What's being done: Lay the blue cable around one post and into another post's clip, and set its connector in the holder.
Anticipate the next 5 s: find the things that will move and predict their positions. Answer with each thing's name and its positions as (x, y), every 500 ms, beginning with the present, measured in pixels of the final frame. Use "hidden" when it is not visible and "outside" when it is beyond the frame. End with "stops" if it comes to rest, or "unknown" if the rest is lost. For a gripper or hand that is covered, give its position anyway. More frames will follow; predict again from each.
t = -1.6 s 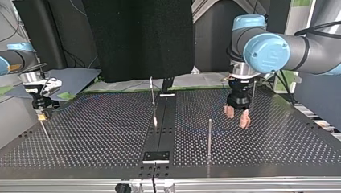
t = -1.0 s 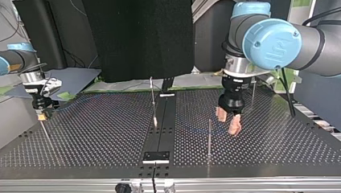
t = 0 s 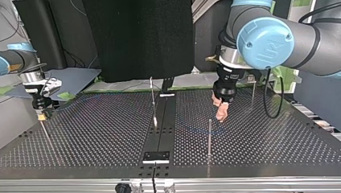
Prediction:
robot's left gripper: (220, 103) (223, 104) (224, 104) (227, 105) (227, 105) (228, 105) (224, 99) (205, 87) (199, 74) (200, 65) (204, 57)

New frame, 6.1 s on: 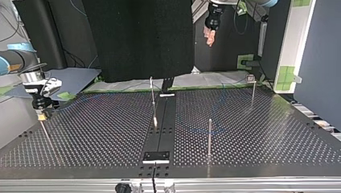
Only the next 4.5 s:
robot's left gripper: (209, 34) (207, 46) (207, 52) (211, 51) stops

